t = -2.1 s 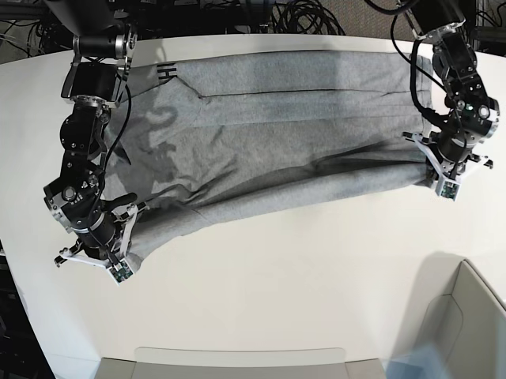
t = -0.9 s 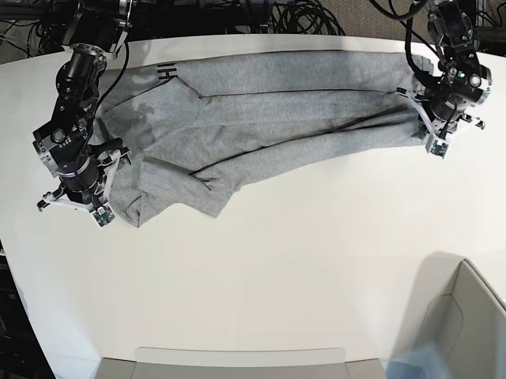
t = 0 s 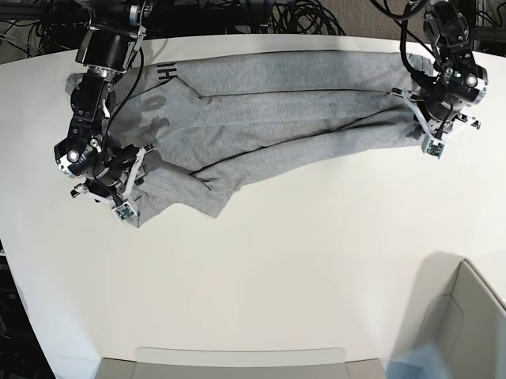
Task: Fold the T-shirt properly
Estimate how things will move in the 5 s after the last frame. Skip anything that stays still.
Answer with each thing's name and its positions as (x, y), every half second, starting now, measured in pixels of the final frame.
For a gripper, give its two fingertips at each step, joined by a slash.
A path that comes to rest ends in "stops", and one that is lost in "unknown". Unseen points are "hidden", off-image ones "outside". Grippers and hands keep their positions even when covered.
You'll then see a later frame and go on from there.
robot's left gripper: (414, 123)/(413, 122) (411, 122)/(409, 121) (411, 122)/(409, 122) (411, 122)/(409, 121) (406, 121)/(405, 120) (406, 121)/(405, 120) (407, 121)/(405, 120) (408, 123)/(406, 122) (407, 115)/(406, 115) (406, 113)/(405, 113) (406, 99)/(405, 98)
robot's right gripper: (136, 181)/(120, 188) (146, 173)/(132, 179) (135, 184)/(135, 184) (146, 186)/(128, 196) (148, 178)/(133, 186) (138, 188)/(137, 188) (115, 216)/(113, 217) (79, 194)/(78, 194) (82, 148)/(81, 149) (78, 120)/(77, 121) (92, 120)/(91, 121)

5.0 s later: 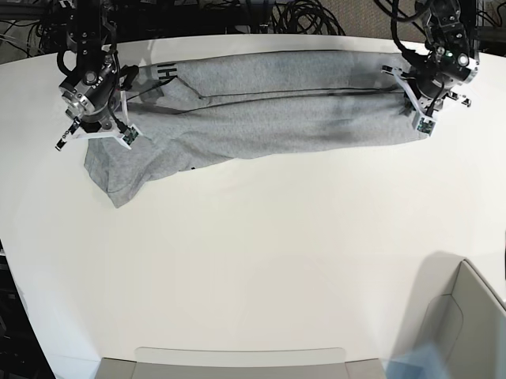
grey T-shirt with black lettering: (244, 111) (245, 110) (246, 110) (246, 110) (246, 110) (247, 115) (249, 122) (249, 127) (256, 127) (274, 128) (277, 127)
robot's left gripper: (406, 99)/(405, 98) (417, 97)/(398, 87) (453, 96)/(428, 88) (457, 84)/(433, 80) (442, 99)/(417, 94) (434, 90)/(410, 86) (422, 94)/(399, 92) (368, 142)/(359, 142) (382, 133)/(379, 133) (426, 137)/(423, 137) (439, 124)/(436, 124)
robot's right gripper: (92, 120)/(91, 121) (99, 119)/(98, 120) (99, 116)/(99, 117) (99, 116)/(99, 117) (100, 115)/(99, 116) (105, 117)/(104, 118) (104, 116)/(103, 117) (103, 117)/(102, 118) (101, 123)/(100, 123) (114, 137)/(112, 138) (97, 145)/(89, 149)

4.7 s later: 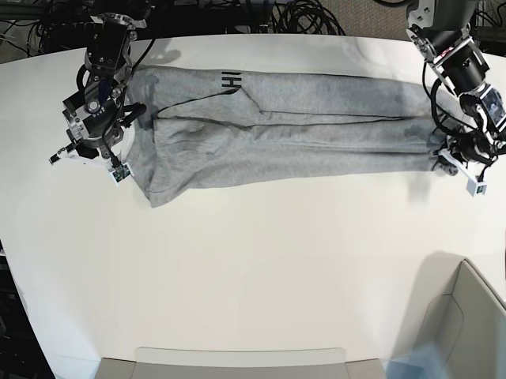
grey T-shirt with black lettering: (281, 128) (275, 126) (266, 127) (249, 128) (245, 128) stops
robot's left gripper: (440, 139)/(438, 139) (434, 132)/(431, 132) (385, 154)/(381, 154) (329, 165)/(325, 165) (297, 158)/(294, 157) (278, 158)/(275, 156) (287, 163)/(269, 154) (333, 146)/(332, 146) (284, 118)/(283, 118) (258, 120)/(258, 120) (300, 117)/(300, 117)
robot's right gripper: (100, 144)/(93, 148) (98, 145)/(89, 149) (98, 144)/(90, 148) (81, 154)/(72, 157) (89, 151)/(81, 154) (91, 149)/(83, 152) (91, 148)/(82, 152) (91, 149)/(83, 152) (91, 149)/(83, 153) (91, 150)/(83, 153) (91, 156)/(82, 159)

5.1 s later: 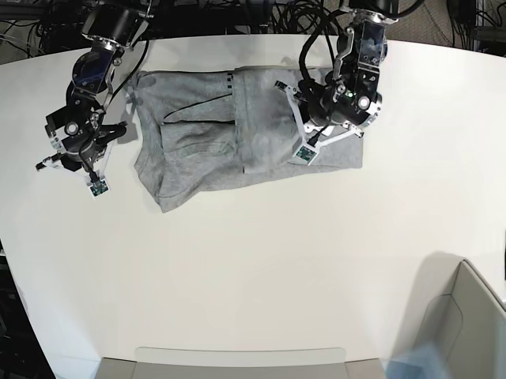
grey T-shirt with black lettering: (244, 128) (253, 155) (276, 167) (282, 171) stops
robot's left gripper: (297, 112)/(297, 111) (326, 157)/(326, 157) (352, 167)/(352, 167) (356, 159)/(356, 159) (368, 159)/(368, 159) (371, 156)/(371, 156) (377, 158)/(377, 158) (376, 158)/(376, 158) (374, 158)/(374, 158) (370, 157)/(369, 157) (369, 157)/(369, 157)
robot's right gripper: (90, 156)/(81, 160) (113, 179)/(96, 184) (187, 169)/(172, 175) (186, 152)/(174, 153) (205, 152)/(195, 150) (283, 156)/(274, 159) (306, 155)/(296, 160) (223, 168)/(209, 166) (203, 151)/(188, 149) (206, 149)/(193, 147) (229, 168)/(216, 165)

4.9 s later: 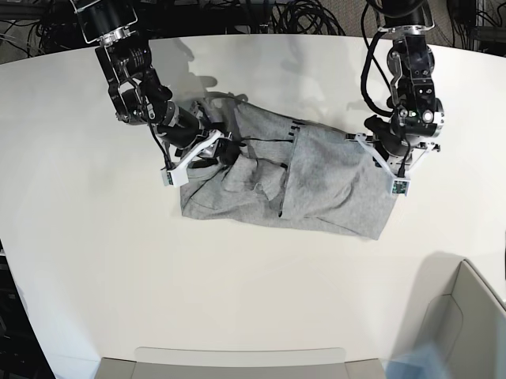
grey T-shirt with black lettering: (285, 171) (286, 173) (273, 174) (187, 186) (207, 190) (229, 197) (247, 196) (275, 181) (277, 181) stops
robot's left gripper: (370, 157)/(369, 157) (371, 156)/(370, 156) (370, 157)/(370, 156) (370, 151)/(370, 151) (371, 148)/(371, 147) (371, 147)/(371, 147) (370, 146)/(370, 146) (370, 146)/(370, 146) (370, 146)/(370, 146) (361, 145)/(361, 145) (364, 140)/(363, 139)
robot's right gripper: (229, 163)/(216, 161) (244, 173)/(230, 171) (211, 172)/(208, 172) (120, 184)/(117, 182) (157, 212)/(154, 211) (205, 223)/(201, 223) (236, 216)/(233, 217) (298, 189)/(288, 198) (318, 202)/(305, 211) (271, 233)/(269, 234) (317, 238)/(314, 240)

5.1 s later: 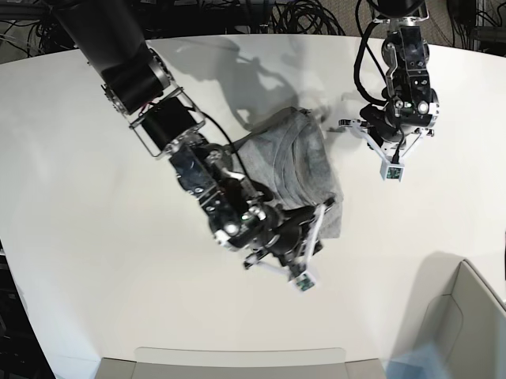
grey T-shirt with black lettering: (279, 183) (279, 183) (281, 188) (287, 205) (286, 212) (290, 214) (310, 223) (310, 224) (338, 225) (394, 223) (394, 222)
robot's left gripper: (364, 140)/(364, 139) (287, 144)/(287, 144) (303, 144)/(303, 144) (324, 205)/(324, 205) (298, 243)/(298, 243) (279, 166)/(279, 166) (334, 200)/(334, 200) (293, 216)/(293, 216) (324, 210)/(324, 210) (383, 209)/(383, 209) (390, 223)/(390, 223)
robot's right gripper: (303, 250)/(302, 251) (193, 218)/(193, 218) (215, 179)/(215, 179) (268, 143)/(268, 144) (202, 192)/(202, 192) (210, 195)/(210, 195) (229, 172)/(229, 172) (174, 156)/(174, 156) (170, 153)/(169, 153) (173, 153)/(173, 153) (182, 175)/(182, 175)

